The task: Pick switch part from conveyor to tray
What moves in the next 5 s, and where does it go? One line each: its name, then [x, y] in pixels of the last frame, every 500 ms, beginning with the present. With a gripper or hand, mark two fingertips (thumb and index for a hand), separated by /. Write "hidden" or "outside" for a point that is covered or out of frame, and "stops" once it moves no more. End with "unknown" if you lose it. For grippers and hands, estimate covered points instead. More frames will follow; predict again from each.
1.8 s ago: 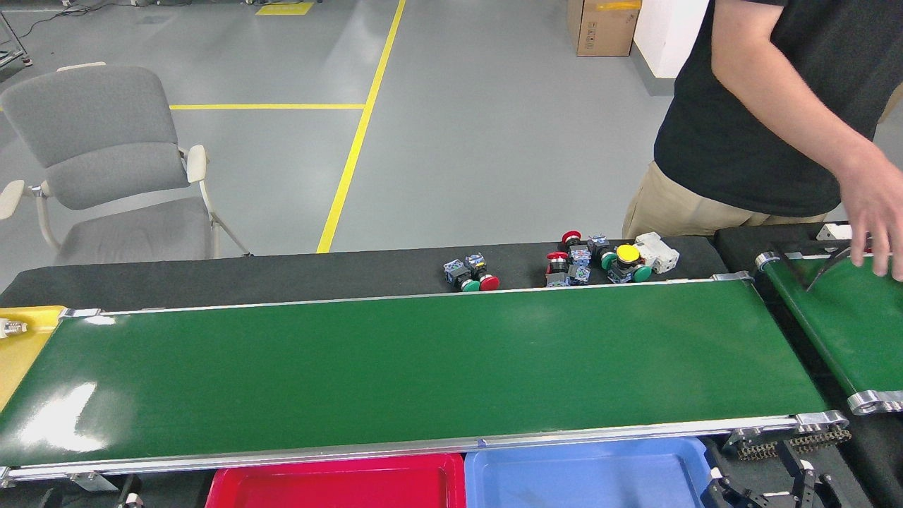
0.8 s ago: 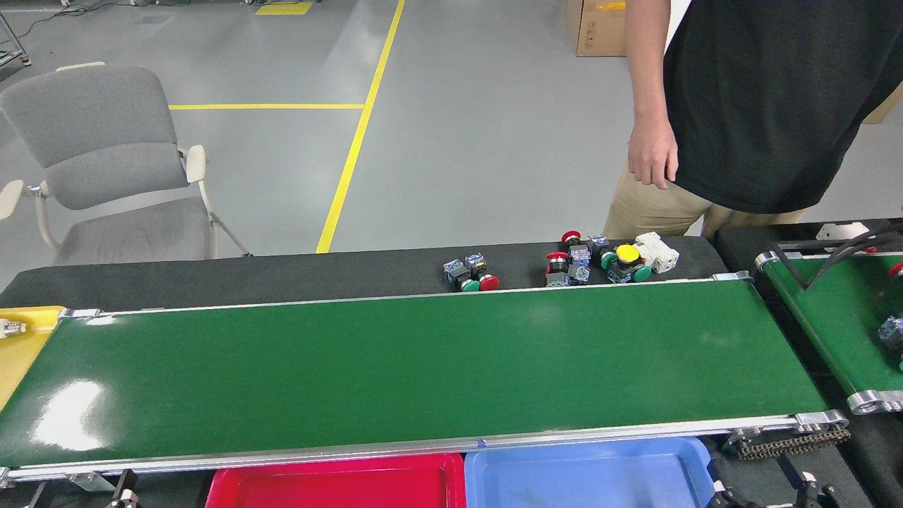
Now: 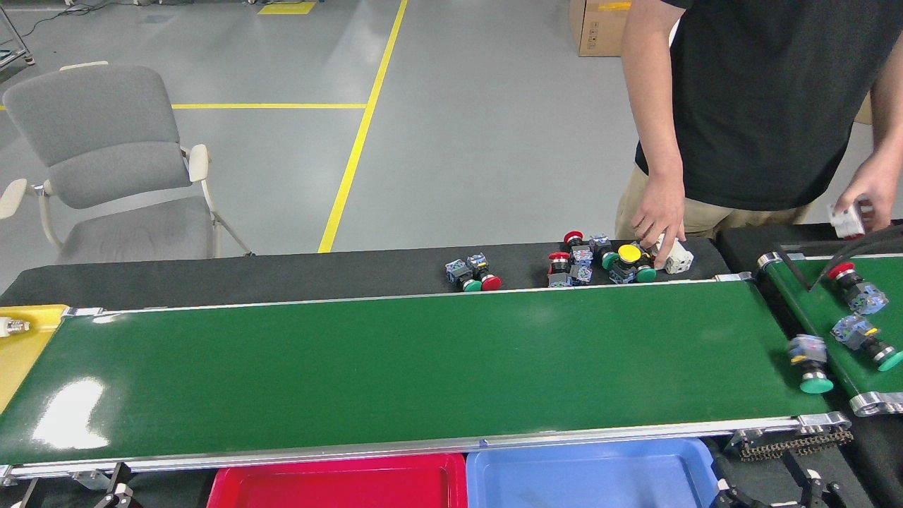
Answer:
green push-button switch: [810, 363] [746, 365] [715, 367] [682, 367] [640, 361] [611, 361] [519, 399] [453, 466] [431, 507] stops
green push-button switch: [866, 343] [785, 381] [749, 385] [709, 385] [666, 366] [635, 359] [538, 387] hidden hidden hidden hidden
red push-button switch: [856, 289] [833, 294] [797, 324] [762, 379] [732, 382] [707, 384] [676, 386] [644, 390] [611, 392] [578, 393] [548, 391]
red push-button switch: hidden [901, 308] [869, 308] [826, 309] [775, 319] [739, 322] [707, 323] [679, 325] [647, 326] [618, 328] [588, 330]
white circuit breaker: [849, 219] hidden hidden hidden [882, 301] [862, 301] [834, 307] [807, 325] [774, 337] [747, 341] [719, 343]
white circuit breaker: [672, 255] [686, 258] [701, 261] [704, 261] [704, 261] [704, 261] [704, 261] [709, 263] [706, 262] [710, 263] [715, 265]
red push-button switch: [576, 250] [580, 251] [580, 251] [581, 253] [629, 241] [715, 197] [837, 230] [889, 286] [877, 306] [842, 309] [782, 322]
green push-button switch: [602, 253] [607, 254] [606, 254] [601, 250] [635, 252] [718, 206] hidden hidden [890, 288] [876, 296] [852, 300]
yellow push-button switch: [624, 264] [628, 265] [628, 265] [629, 258] [654, 233] [743, 189] hidden hidden hidden hidden hidden
green push-button switch: [641, 262] [649, 264] [655, 264] [653, 261] [659, 260] [741, 215] hidden hidden hidden hidden hidden
green push-button switch: [461, 275] [466, 277] [466, 277] [466, 277] [468, 277] [468, 277] [468, 277] [472, 277] [470, 277] [472, 274] [543, 211]
red push-button switch: [483, 272] [487, 272] [487, 272] [487, 272] [489, 272] [490, 272] [490, 272] [493, 272] [491, 272] [494, 271] [543, 216]
red push-button switch: [557, 270] [562, 270] [562, 270] [562, 270] [564, 270] [564, 270] [564, 270] [568, 270] [566, 270] [570, 271] [625, 221]
red push-button switch: [578, 271] [581, 274] [581, 274] [581, 274] [581, 274] [581, 274] [581, 274] [585, 275] [583, 274] [587, 275] [637, 231]
hand on the left: [681, 240]/[659, 265] [695, 241]/[667, 268] [615, 232]/[580, 250] [607, 241]/[590, 261] [643, 241]/[627, 266] [724, 191]/[716, 223] [835, 219]/[825, 249] [803, 220]/[788, 245] [632, 212]/[610, 224] [524, 260]/[503, 279] [555, 211]/[540, 237]
hand on the right: [837, 209]/[866, 230] outside [842, 189]/[853, 203] [637, 237]/[630, 262] [653, 232]/[659, 252] [741, 189]/[754, 221] outside outside [896, 192]/[902, 198] [627, 244]/[613, 259] [620, 204]/[622, 248]
robot's left gripper: [48, 480]/[124, 468] [46, 480]/[122, 469] [55, 481]/[130, 471] [61, 477]/[135, 469] [60, 479]/[132, 470] [59, 478]/[132, 468] [66, 474]/[138, 466] [86, 461]/[156, 455] [90, 464]/[160, 459] stops
robot's right gripper: [789, 457]/[721, 463] [785, 443]/[718, 449] [783, 434]/[717, 439] [731, 397]/[672, 404] [665, 372]/[613, 383] [617, 360]/[612, 361] [546, 368]/[546, 369] [426, 456]/outside [692, 447]/[636, 456] [647, 402]/[590, 416] [552, 384]/[533, 389]

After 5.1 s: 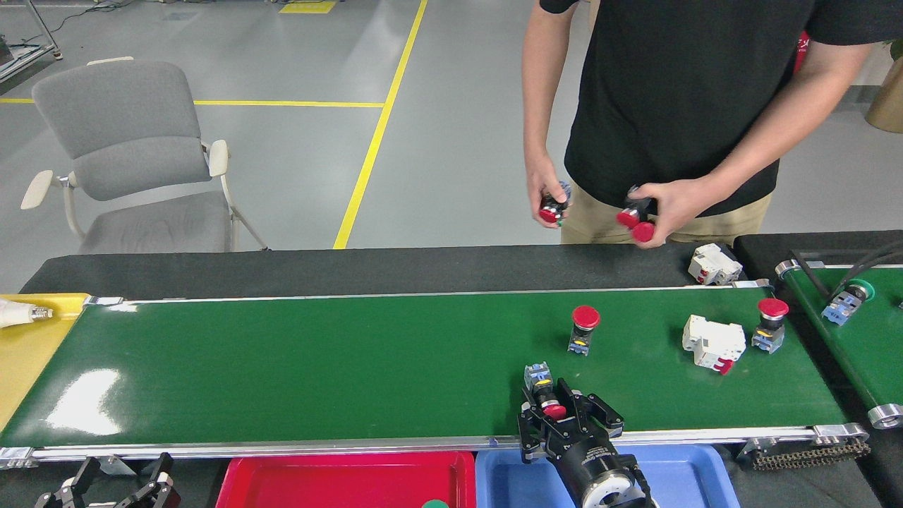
red push-button switch: [543, 391] [442, 436] hidden hidden hidden hidden hidden hidden hidden hidden hidden
red push-button switch: [583, 330] [552, 332] [520, 333] [480, 333] [456, 333] [426, 334] [398, 334] [369, 334] [323, 340] [283, 345] [249, 348]
white circuit breaker: [714, 343] [684, 344] [654, 346] [613, 344] [591, 346] [561, 345] [532, 342] [517, 286] [639, 404] [648, 471] [642, 500]
white circuit breaker: [715, 265] [717, 265] [717, 265] [707, 263] [721, 243] hidden hidden hidden hidden hidden [891, 289]
red push-button switch: [770, 325] [744, 333] [716, 334] [673, 332] [651, 335] [621, 336] [591, 336] [552, 331] [517, 341] [477, 341] [443, 341]
green push-button switch: [848, 301] [806, 329] [755, 326] [713, 322] [688, 329] [659, 329] [631, 331] [604, 332] [558, 330] [518, 330] [485, 331]
yellow push-button switch: hidden [889, 305] [874, 317] [808, 334] [772, 368] [741, 369] [711, 372] [682, 373] [636, 368] [596, 366] [562, 366]
green push-button switch: hidden [883, 302] [856, 309] [845, 313] [811, 338] [758, 358] [730, 361] [700, 361] [654, 356] [614, 355] [580, 355]
green push-button switch: [557, 198] [895, 186] hidden [897, 310] [877, 322] [838, 331] [782, 352] [753, 355] [707, 350] [666, 347] [633, 346]
red push-button switch: [553, 205] [897, 209] hidden hidden [894, 309] [861, 321] [815, 350] [785, 355] [735, 350] [695, 347] [661, 346]
red push-button switch: [636, 210] hidden hidden hidden hidden hidden [902, 319] [886, 325] [833, 320] [758, 329] [706, 337]
red push-button switch: [648, 222] hidden hidden hidden hidden hidden hidden [902, 288] [868, 279] [835, 283] [809, 294]
hand on the left: [564, 199]/[552, 226] [902, 186]/[899, 234] outside [710, 230]/[679, 255] [771, 210]/[748, 240] [844, 167]/[862, 195] [679, 210]/[671, 218] [680, 220]/[664, 230] [645, 198]/[631, 208] [641, 131]/[630, 140] [650, 88]/[642, 98]
hand on the right: [631, 193]/[638, 243] outside outside outside [820, 196]/[808, 209] outside [851, 209]/[852, 223] [839, 228]/[859, 234] [815, 219]/[823, 227] [835, 143]/[839, 152] [851, 83]/[852, 93]
robot's left gripper: [96, 462]/[165, 459] [101, 459]/[169, 457] [107, 449]/[176, 450] [109, 454]/[178, 456] [94, 455]/[165, 447] [100, 454]/[170, 446] [108, 451]/[177, 444] [108, 451]/[178, 444] [114, 443]/[183, 440] [226, 378]/[285, 393] [236, 350]/[283, 358]
robot's right gripper: [547, 386]/[537, 389] [461, 413]/[428, 451] [451, 429]/[407, 484] [710, 445]/[646, 444] [630, 369]/[570, 379] [592, 352]/[536, 364] [540, 339]/[528, 341] [512, 296]/[510, 297] [643, 397]/[637, 400] [711, 478]/[663, 500] [642, 387]/[584, 401]

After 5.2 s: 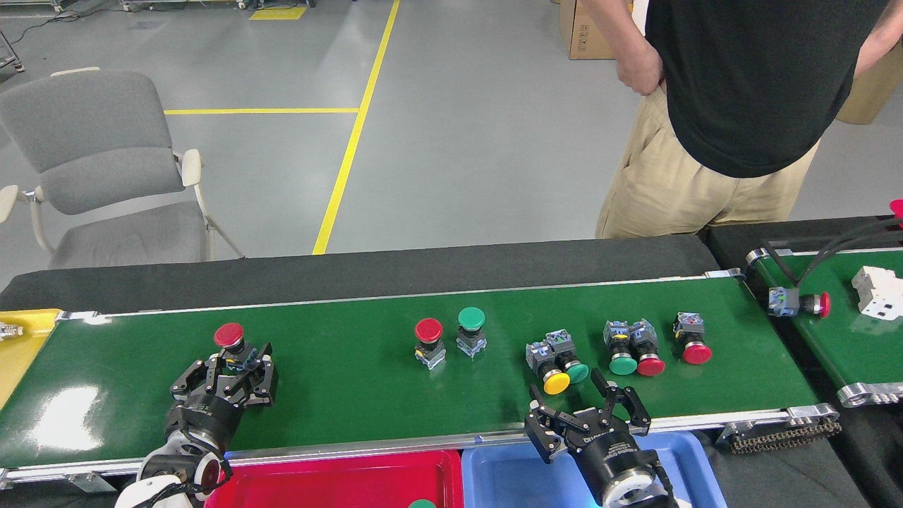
green push-button switch: [422, 507] [435, 505] [441, 505] [440, 505] [436, 505] hidden [420, 507] [424, 506] [429, 505] [436, 505] hidden
red push-button switch: [234, 349] [281, 382] [342, 469] [331, 489] [322, 491] [311, 493] [299, 495] [306, 491] [311, 486] stops
white circuit breaker: [880, 292] [874, 309] [857, 320] [826, 329] [788, 338] [746, 337] [703, 333] [681, 337] [658, 340] [639, 345] [611, 347]
red push-button switch: [430, 343] [416, 343] [392, 342] [362, 343] [325, 345] [282, 350] [244, 352] [238, 345] [233, 343] [250, 348] [298, 440]
green push-button switch: [471, 332] [459, 333] [436, 332] [406, 334] [368, 336] [326, 340] [284, 345] [265, 342] [262, 338] [276, 349] hidden
yellow push-button switch: [547, 367] [538, 365] [527, 349] [517, 350] [454, 404] [378, 498] hidden hidden hidden hidden hidden
green push-button switch: [566, 356] [559, 357] [552, 351] [545, 354] [514, 358] [472, 359] [430, 362] [404, 363] [379, 362] [357, 361] [327, 363]
green push-button switch: [619, 347] [607, 350] [584, 340] [563, 341] [532, 341] [491, 342] [450, 343] [424, 344] [401, 344] [380, 343] [351, 345]
red push-button switch: [646, 347] [638, 355] [624, 359] [596, 359] [562, 357] [520, 357] [478, 358] [452, 360] [427, 360] [404, 360] [374, 361]
red push-button switch: [693, 339] [683, 347] [661, 352] [631, 354] [594, 351] [552, 351] [511, 351] [486, 352] [466, 350] [461, 346] [421, 408]
red push-button switch: [799, 302] [767, 305] [751, 314] [722, 316] [685, 313] [643, 312] [602, 310] [579, 313] [557, 315] [536, 316] [508, 317]
hand on the left: [659, 82]/[650, 95] [691, 95]/[682, 105] [722, 128]/[708, 138] [708, 127]/[692, 132] [660, 149]/[641, 161] [658, 194]/[643, 208] [632, 218]/[618, 229] [643, 224]/[628, 236] [650, 227]/[636, 239] [662, 229]/[648, 240] [663, 229]/[649, 240]
hand on the right: [854, 68]/[852, 78] outside [885, 144]/[887, 152] outside [857, 164]/[857, 175] [831, 197]/[837, 209] [798, 202]/[801, 210] [809, 205]/[806, 214] [820, 209]/[816, 219] [835, 214]/[831, 224] [837, 214]/[832, 224]
robot's left gripper: [251, 346]/[255, 346] [311, 374]/[321, 379] [292, 407]/[341, 439] [134, 455]/[200, 453] [193, 398]/[254, 409] [252, 366]/[305, 381] [235, 365]/[288, 373] [231, 352]/[284, 358] [239, 341]/[291, 343] [255, 339]/[291, 340] [308, 423]/[357, 460]
robot's right gripper: [594, 375]/[537, 389] [597, 372]/[541, 383] [541, 342]/[527, 346] [527, 345]/[524, 346] [447, 386]/[442, 389] [426, 417]/[373, 472] [676, 412]/[610, 418] [545, 346]/[489, 362] [504, 336]/[452, 354] [460, 341]/[456, 343] [427, 365]/[422, 370]

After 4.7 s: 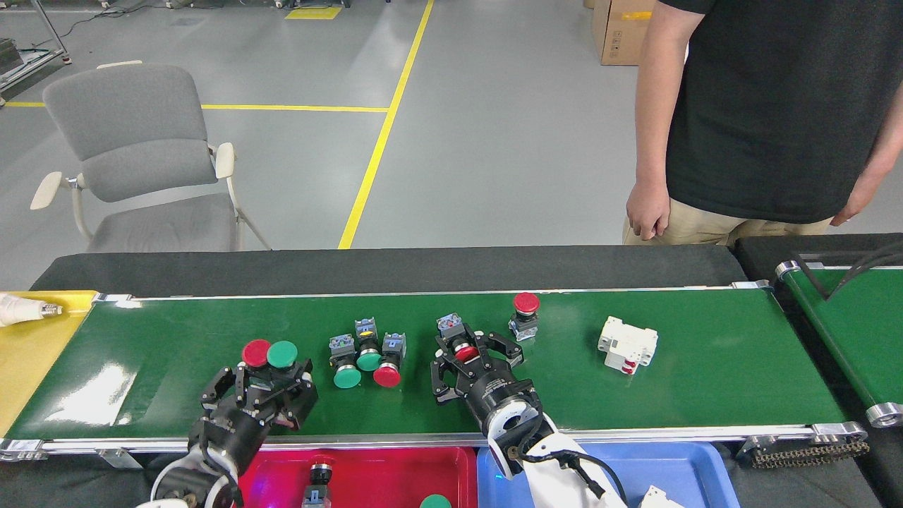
red push-button switch: [317, 483] [313, 487] [303, 492] [298, 495] [298, 493] [298, 490] [304, 487] [307, 486] [291, 493] [274, 500] [263, 504]
white circuit breaker: [660, 504] [660, 504] hidden hidden hidden hidden hidden [660, 504] hidden [538, 507] [527, 506]
white circuit breaker: [628, 346] [597, 347] [557, 346] [520, 346] [490, 347] [460, 346] [441, 343] [458, 354] [540, 417] [629, 493] [619, 491]
red push-button switch: [258, 365] [327, 495] hidden hidden hidden hidden hidden hidden hidden hidden hidden
green push-button switch: [344, 361] [314, 364] [268, 371] [229, 376] [200, 374] [174, 371] [172, 364] [226, 400] [284, 484] [299, 505] [292, 506]
green push-button switch: [367, 344] [338, 346] [293, 352] [255, 357] [226, 355] [200, 348] [186, 337] [169, 333] [111, 348] [48, 366] hidden
red push-button switch: [391, 360] [360, 363] [316, 368] [277, 372] [249, 369] [233, 353] [230, 336] [218, 332] [167, 346] [108, 362] [56, 378]
red push-button switch: [459, 340] [394, 458] [412, 476] [423, 487] [423, 486] [425, 483] [431, 480] [434, 480] [422, 485] [408, 490] [398, 492]
red push-button switch: [525, 316] [494, 318] [454, 319] [417, 321] [387, 322] [358, 323] [335, 321] [310, 322] [257, 333] [201, 345] [153, 358]
hand on the left: [663, 229]/[649, 240] [662, 228]/[648, 239] [617, 185]/[604, 195] [559, 154]/[548, 162] [500, 143]/[491, 150] [462, 141]/[456, 147] [415, 147]/[410, 153] [345, 168]/[336, 175] [256, 211]/[244, 220] [190, 240]/[179, 249] [164, 253]/[153, 262]
hand on the right: [837, 214]/[832, 224] [836, 214]/[831, 224] [792, 205]/[787, 215] [727, 187]/[724, 198] [628, 176]/[631, 187] [554, 197]/[560, 207] [523, 216]/[527, 227] [497, 213]/[502, 224] [431, 196]/[438, 206] [362, 190]/[377, 204] [336, 200]/[350, 214]
robot's left gripper: [269, 352]/[301, 357] [333, 459]/[378, 503] [150, 451]/[216, 452] [149, 430]/[214, 430] [186, 387]/[245, 388] [155, 377]/[214, 373] [181, 355]/[196, 353] [231, 383]/[242, 386] [244, 461]/[294, 490] [62, 501]/[134, 491] [78, 396]/[146, 391]
robot's right gripper: [457, 335]/[454, 336] [410, 425]/[365, 483] [469, 406]/[417, 449] [663, 428]/[596, 430] [556, 355]/[505, 380] [491, 329]/[447, 360] [445, 343]/[434, 352] [437, 310]/[434, 313] [556, 478]/outside [650, 415]/[592, 434] [700, 407]/[632, 413]

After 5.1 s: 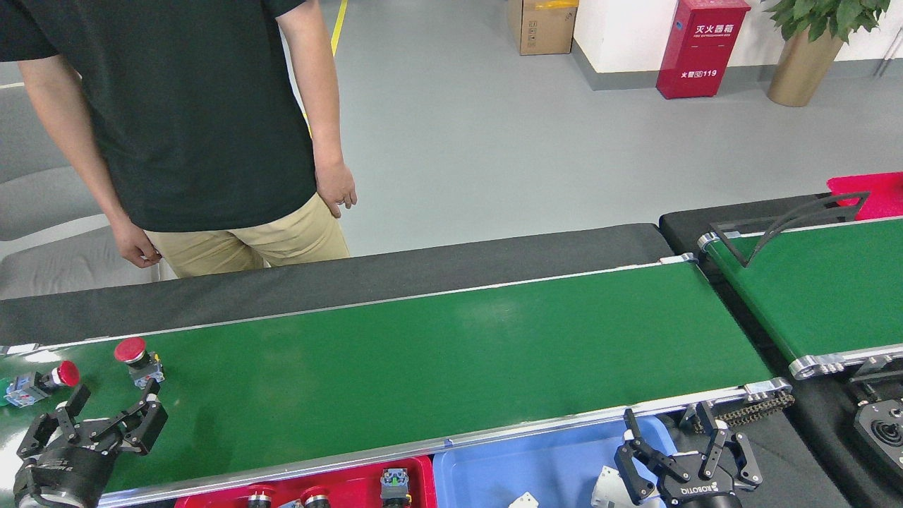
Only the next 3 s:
white circuit breaker: [523, 505] [508, 504] [514, 504] [550, 507] [555, 507] hidden [563, 507]
white circuit breaker: [617, 490] [598, 484] [606, 485] [642, 497] [648, 501] hidden hidden
yellow push-button switch: [316, 505] [301, 507] [305, 506] [342, 498] [361, 497] [377, 493] [374, 494]
green push-button switch: [289, 507] hidden hidden [316, 502] hidden hidden hidden
green push-button switch: hidden hidden hidden [3, 370] [4, 371] [11, 345] hidden
red push-button switch: [41, 384] [0, 406] hidden [7, 358] [13, 357] [31, 333] [16, 241]
red push-button switch: [395, 492] [378, 495] [385, 494] [420, 487] [425, 487] [440, 485] [438, 486]
red push-button switch: [140, 363] [70, 385] [77, 384] [266, 442] [313, 490] [330, 481] [327, 483]
hand on the left: [157, 257]/[147, 267] [130, 270]/[119, 279] [133, 269]/[120, 279] [133, 260]/[116, 265] [12, 353]/[0, 361] [35, 344]/[6, 348] [23, 258]/[3, 267]
hand on the right: [327, 203]/[339, 217] [295, 207]/[306, 219] [301, 208]/[312, 220] [362, 198]/[370, 209] [371, 179]/[381, 189] [398, 173]/[406, 183] [400, 179]/[408, 190]
robot's left gripper: [88, 389]/[153, 384] [52, 397]/[106, 383] [101, 371]/[106, 369] [258, 416]/[308, 448] [140, 431]/[205, 438] [88, 444]/[158, 441] [84, 447]/[154, 446]
robot's right gripper: [701, 407]/[633, 413] [675, 408]/[610, 419] [673, 410]/[609, 423] [709, 405]/[642, 413] [709, 420]/[643, 428] [720, 430]/[654, 437] [720, 442]/[655, 448]

